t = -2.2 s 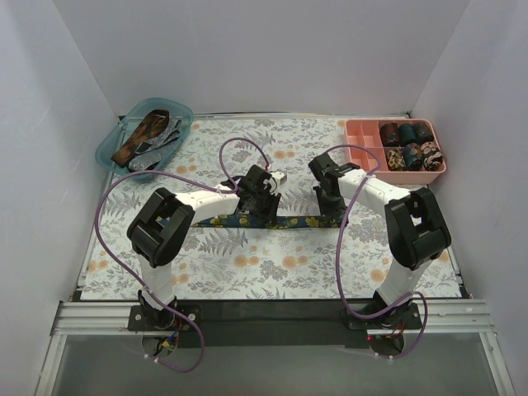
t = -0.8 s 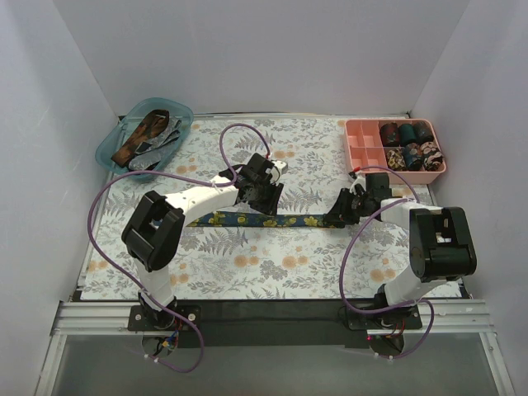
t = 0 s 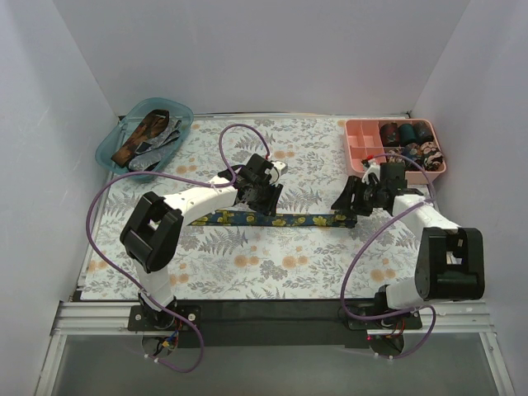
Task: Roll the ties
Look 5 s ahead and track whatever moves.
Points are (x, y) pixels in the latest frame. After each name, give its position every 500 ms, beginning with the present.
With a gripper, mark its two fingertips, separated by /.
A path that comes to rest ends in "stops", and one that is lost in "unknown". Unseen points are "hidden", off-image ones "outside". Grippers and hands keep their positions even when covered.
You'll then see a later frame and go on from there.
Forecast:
navy tie with yellow flowers: (259, 219) (257, 219) (255, 219) (253, 219) (251, 219) (240, 219) (238, 219) (243, 219) stops
robot's left gripper: (276, 217)/(281, 216) (277, 217)/(284, 214) (293, 208)/(304, 207) (319, 220)/(332, 227) (328, 227)/(337, 235) (313, 231)/(319, 236) (305, 226)/(320, 240) (319, 218)/(333, 233) (313, 224)/(327, 239) (316, 221)/(327, 232) (316, 222)/(325, 231)
robot's right gripper: (333, 207)/(343, 209) (355, 205)/(366, 209) (350, 216)/(359, 219) (347, 217)/(356, 221) (345, 218)/(355, 221) (331, 221)/(340, 224) (327, 209)/(345, 214) (341, 211)/(354, 216) (349, 219)/(364, 221) (349, 219)/(364, 221) (348, 215)/(361, 216)

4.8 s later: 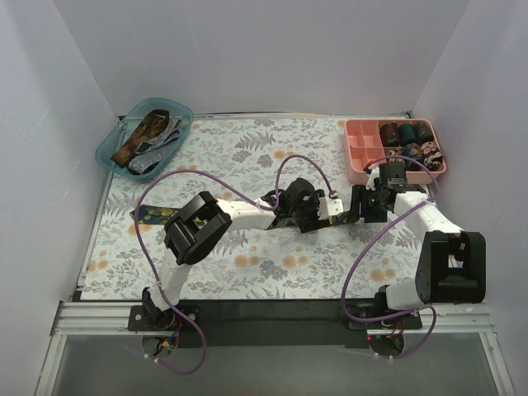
robot's left gripper: (316, 222)/(325, 231) (316, 222)/(325, 231) (314, 221)/(323, 229) (312, 221)/(322, 227) (318, 217)/(319, 217) stops
robot's right gripper: (349, 219)/(362, 220) (347, 213)/(358, 214) (353, 214)/(356, 214) (354, 213)/(354, 213) (355, 213)/(355, 213) (356, 213)/(356, 213) (354, 206)/(354, 206) (337, 208)/(337, 208) (327, 215)/(327, 215) (316, 211)/(324, 214) (316, 211)/(323, 215)

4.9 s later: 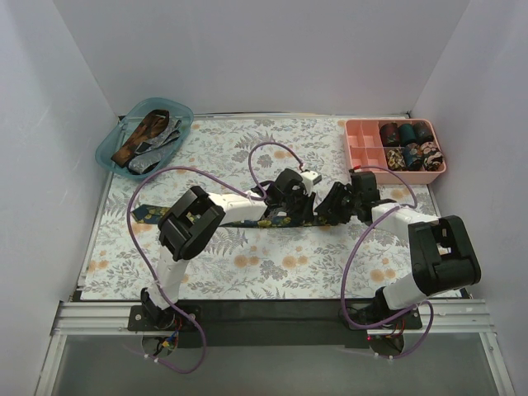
robot's left gripper: (317, 221)/(319, 221) (316, 222)/(320, 220) (316, 217)/(322, 215) (318, 223)/(322, 221) (319, 223)/(320, 222) (319, 223)/(320, 222) (319, 223)/(320, 223) (319, 223)/(320, 223) (319, 223)/(320, 223) (320, 224)/(320, 223) (295, 223)/(306, 219)
robot's right gripper: (316, 210)/(324, 215) (316, 213)/(321, 217) (316, 213)/(321, 217) (316, 214)/(320, 217) (321, 209)/(323, 211) (328, 225)/(328, 225) (335, 214)/(337, 215) (338, 218)/(346, 220) (331, 220)/(337, 222) (332, 221)/(332, 221) (348, 212)/(348, 212)

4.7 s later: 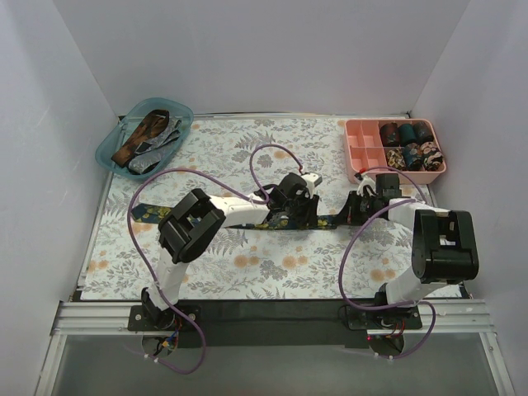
navy tie with yellow flowers: (238, 219) (243, 219) (248, 219) (251, 219) (254, 219) (253, 219) (252, 219) (251, 218) stops
robot's left gripper: (316, 225)/(321, 222) (284, 217)/(294, 212) (277, 227)/(282, 225) (274, 229)/(277, 228) (263, 224)/(266, 222) (264, 225)/(266, 224) (263, 227)/(265, 226) (262, 229)/(265, 228) (263, 229)/(265, 228) (265, 224)/(268, 222) (263, 225)/(268, 222)
robot's right gripper: (334, 221)/(334, 221) (357, 210)/(357, 210) (352, 213)/(352, 213) (354, 210)/(354, 210) (353, 212)/(353, 212) (340, 219)/(340, 219) (331, 223)/(331, 223) (325, 222)/(328, 220) (316, 214)/(321, 212) stops

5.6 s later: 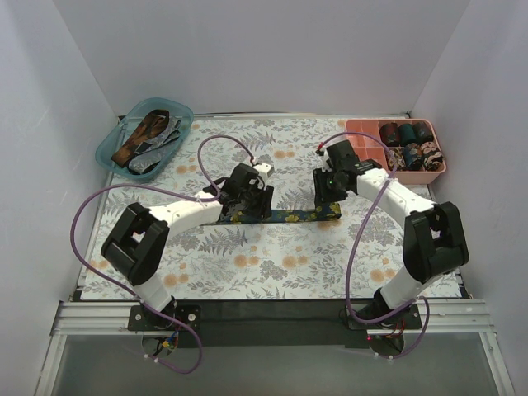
navy tie with yellow flowers: (248, 216) (249, 216) (249, 215) (249, 215) (249, 215) (249, 215) (251, 215) (252, 215) (258, 212) (262, 210) (262, 209)
robot's left gripper: (270, 216)/(277, 213) (302, 210)/(317, 212) (314, 213)/(328, 222) (323, 216)/(332, 223) (325, 221)/(330, 225) (325, 222)/(330, 225) (325, 222)/(330, 226) (325, 222)/(331, 227) (308, 220)/(323, 224) (275, 227)/(290, 224) (270, 226)/(281, 222)
robot's right gripper: (317, 202)/(325, 201) (340, 198)/(355, 202) (335, 203)/(351, 208) (337, 204)/(354, 211) (335, 200)/(350, 206) (330, 208)/(339, 212) (327, 208)/(333, 212) (330, 214)/(331, 214) (343, 209)/(344, 209) (362, 201)/(363, 201) (350, 204)/(351, 204)

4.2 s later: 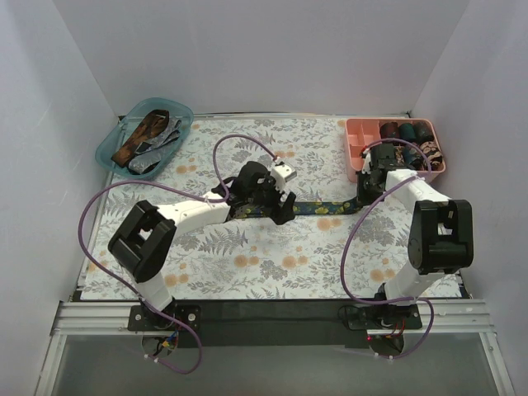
robot's left gripper: (286, 216)/(301, 215) (272, 227)/(285, 224) (268, 228)/(279, 224) (267, 228)/(278, 225) (267, 227)/(279, 224) (275, 210)/(292, 209) (309, 204)/(324, 213) (320, 206)/(332, 219) (325, 208)/(331, 214) stops
robot's right gripper: (357, 204)/(358, 204) (357, 202)/(358, 201) (343, 206)/(344, 206) (334, 210)/(340, 207) (320, 208)/(330, 205) (312, 194)/(332, 191) (342, 196)/(360, 203) (343, 193)/(359, 200) (340, 195)/(355, 202) (335, 193)/(347, 200) (326, 194)/(334, 198)

